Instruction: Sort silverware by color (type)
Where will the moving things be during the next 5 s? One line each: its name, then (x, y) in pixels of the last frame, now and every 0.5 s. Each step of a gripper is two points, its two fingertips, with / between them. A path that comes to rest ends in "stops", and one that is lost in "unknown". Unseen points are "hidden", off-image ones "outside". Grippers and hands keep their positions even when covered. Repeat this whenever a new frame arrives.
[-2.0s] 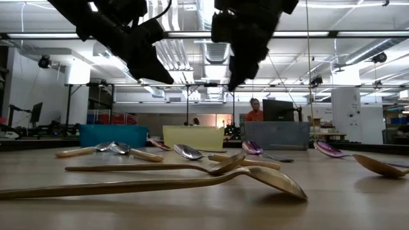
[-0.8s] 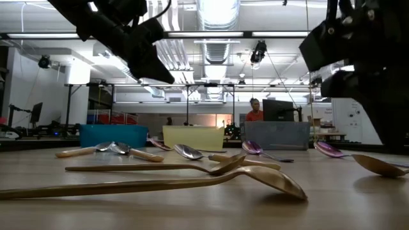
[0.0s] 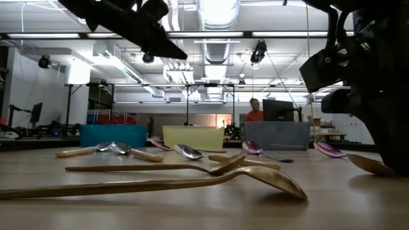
gold spoon: (385, 167) (326, 97) (229, 49) (215, 59) (206, 67) (208, 70) (206, 71) (203, 70) (186, 59) (176, 54) (176, 54)
robot's left gripper: (185, 56)/(185, 56) (188, 49)/(188, 49) (190, 45)/(190, 44) (193, 43)/(195, 42) (197, 53)/(200, 51) (193, 56)/(194, 56) (190, 59)/(191, 59) (186, 57)/(186, 57) (173, 50)/(173, 50) (163, 46)/(164, 46) (168, 55)/(168, 54)
robot's right gripper: outside (293, 78)/(293, 78) (218, 38)/(218, 38) (207, 52)/(208, 52) (196, 60)/(197, 60) (196, 62)/(196, 62) (197, 57)/(201, 56) (220, 61)/(223, 63) (222, 68)/(223, 71) stops

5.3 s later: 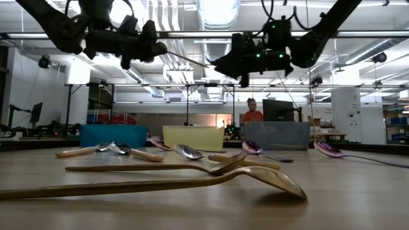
gold spoon: (176, 55) (175, 56) (175, 57) (175, 55) (175, 52) (175, 52) (175, 54) (178, 63) (197, 91) (201, 109) hidden
robot's left gripper: (164, 51)/(164, 51) (163, 52)/(163, 51) (164, 54)/(164, 53) (164, 50)/(164, 50) (164, 48)/(164, 48) (164, 48)/(164, 48) (163, 50)/(164, 48) (162, 62)/(166, 59) (158, 78)/(165, 75) (158, 72)/(165, 70) (158, 72)/(165, 70)
robot's right gripper: (210, 64)/(212, 69) (199, 68)/(201, 71) (202, 65)/(205, 66) (200, 69)/(202, 71) (198, 65)/(200, 66) (198, 62)/(198, 63) (198, 62)/(198, 62) (201, 72)/(201, 72) (212, 89)/(212, 89) (215, 102)/(215, 102) (209, 111)/(209, 112)

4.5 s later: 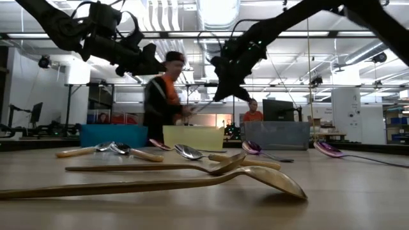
robot's left gripper: (158, 72)/(165, 70) (158, 72)/(165, 70) (158, 72)/(165, 70) (154, 88)/(161, 86) (151, 100)/(156, 94) (114, 119)/(122, 109) (77, 127)/(89, 122) (93, 134)/(105, 130) (90, 140)/(103, 136) (87, 152)/(100, 149) (89, 156)/(98, 156)
robot's right gripper: (215, 102)/(215, 102) (209, 111)/(209, 112) (207, 112)/(210, 115) (213, 96)/(216, 101) (203, 81)/(205, 85) (216, 59)/(217, 63) (229, 45)/(230, 48) (230, 51)/(231, 54) (229, 47)/(229, 50) stops

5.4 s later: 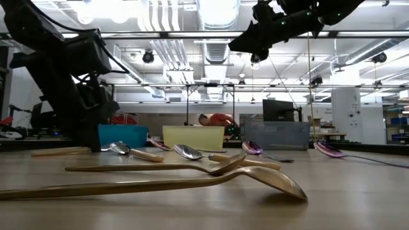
silver spoon with wooden handle: (79, 150) (102, 145) (118, 148) (120, 146) (120, 146) (120, 146) (118, 146) (113, 146) (116, 134) (152, 100) (178, 75)
robot's left gripper: (93, 154)/(94, 154) (114, 118)/(114, 117) (151, 67)/(151, 67) (121, 113)/(121, 113) (113, 141)/(113, 141) (116, 142)/(115, 142) (117, 147)/(106, 150) (107, 154)/(104, 155) (119, 132)/(119, 132) (165, 80)/(165, 80) (180, 68)/(180, 68)
robot's right gripper: (228, 47)/(229, 49) (229, 49)/(230, 52) (214, 59)/(216, 64) (214, 62)/(216, 67) (214, 62)/(216, 67) (215, 63)/(217, 67) (215, 65)/(217, 69) (216, 67)/(217, 71) (217, 71)/(218, 75) (211, 68)/(213, 72) (202, 68)/(201, 72)

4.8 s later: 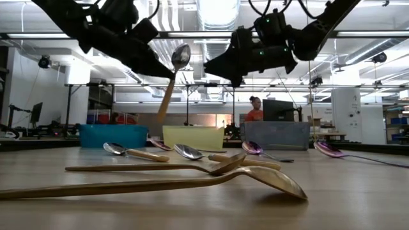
silver spoon with wooden handle: (173, 80) (184, 67) (188, 58) (191, 50) (194, 41) (194, 40) (194, 47) (216, 70) (253, 100) (267, 114) hidden
robot's left gripper: (175, 76)/(175, 76) (185, 62)/(185, 62) (192, 56)/(192, 56) (193, 43)/(193, 43) (193, 35)/(193, 35) (192, 32)/(192, 32) (190, 40)/(191, 39) (186, 46)/(191, 41) (173, 50)/(179, 49) (167, 46)/(172, 46) (166, 50)/(172, 50)
robot's right gripper: (204, 66)/(204, 70) (202, 57)/(201, 61) (201, 60)/(201, 66) (199, 60)/(199, 66) (193, 49)/(194, 54) (184, 49)/(184, 50) (186, 60)/(187, 60) (214, 80)/(214, 79) (262, 112)/(263, 112) (277, 124)/(277, 124) (278, 125)/(278, 124)

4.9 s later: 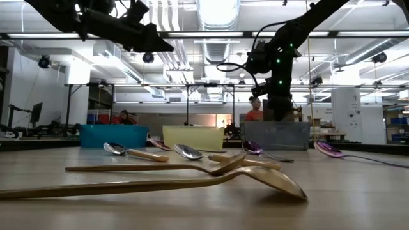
robot's left gripper: (166, 50)/(172, 49) (166, 53)/(172, 52) (157, 78)/(162, 77) (138, 102)/(142, 102) (139, 120)/(144, 118) (151, 139)/(159, 139) (152, 143)/(157, 144) (153, 143)/(156, 144) (153, 143)/(156, 144) (153, 139)/(158, 140) (156, 117)/(161, 118)
robot's right gripper: (278, 125)/(278, 124) (277, 125)/(277, 123) (269, 113)/(270, 112) (252, 104)/(254, 104) (238, 97)/(241, 97) (240, 99)/(243, 100) (235, 101)/(238, 102) (213, 97)/(215, 99) (204, 104)/(206, 106) (197, 116)/(202, 118) (182, 142)/(187, 142)

